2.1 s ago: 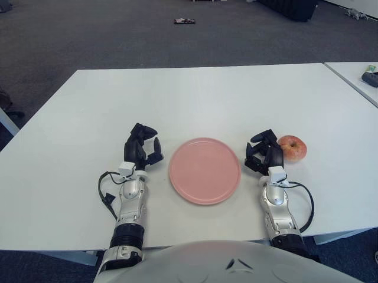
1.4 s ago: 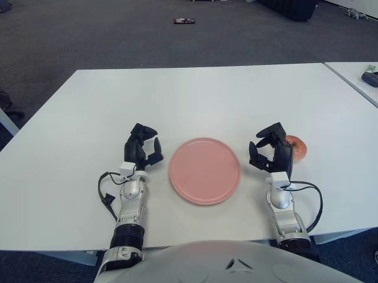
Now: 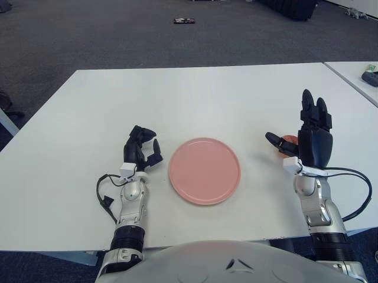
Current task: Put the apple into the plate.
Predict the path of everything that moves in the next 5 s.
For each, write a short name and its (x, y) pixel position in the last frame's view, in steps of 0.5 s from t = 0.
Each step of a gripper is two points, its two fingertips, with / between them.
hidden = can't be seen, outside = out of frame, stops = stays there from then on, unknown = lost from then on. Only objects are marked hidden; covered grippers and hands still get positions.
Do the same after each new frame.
red apple: (292, 149) (292, 149) (292, 148) (292, 146) (295, 140) (294, 138) (295, 136) (296, 136) (296, 137) (297, 140) (296, 144)
right gripper: (266, 134)/(306, 90) (266, 145)/(294, 99) (267, 151)/(287, 108) (269, 155)/(282, 117) (273, 148)/(287, 116) (273, 142)/(285, 113) (274, 139)/(285, 116) (276, 137)/(284, 123) (278, 140)/(284, 127) (279, 144)/(284, 129) (280, 150)/(284, 132)

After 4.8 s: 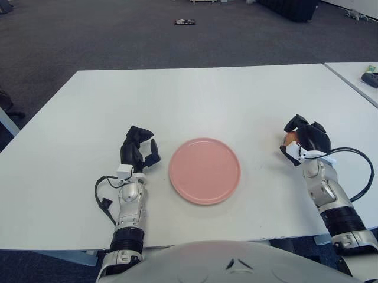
red apple: (297, 142) (295, 147) (293, 146) (288, 143) (268, 134) (238, 132) (222, 148) (214, 158) (216, 159) (217, 155) (217, 152)
right gripper: (281, 147)/(285, 130) (279, 153)/(284, 135) (277, 151)/(283, 132) (273, 148)/(279, 129) (255, 142)/(259, 121) (229, 145)/(228, 123) (217, 164)/(209, 141) (211, 174)/(200, 153) (212, 175)/(200, 156) (213, 178)/(197, 145) (209, 180)/(194, 134)

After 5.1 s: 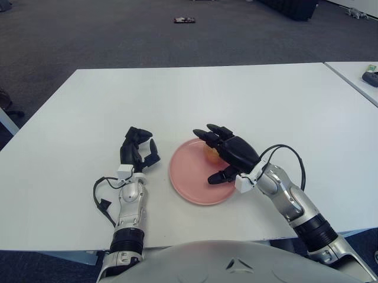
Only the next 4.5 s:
red apple: (217, 152) (217, 152) (218, 153) (219, 154) (219, 154) (219, 153) (221, 158) (223, 162) (224, 160) (224, 159)
right gripper: (209, 180)/(194, 131) (224, 164)/(216, 121) (239, 148)/(238, 110) (252, 135)/(256, 104) (254, 131)/(258, 111) (257, 128)/(260, 119) (254, 131)/(257, 128) (249, 137)/(252, 134) (247, 140)/(249, 137) (244, 143)/(246, 140)

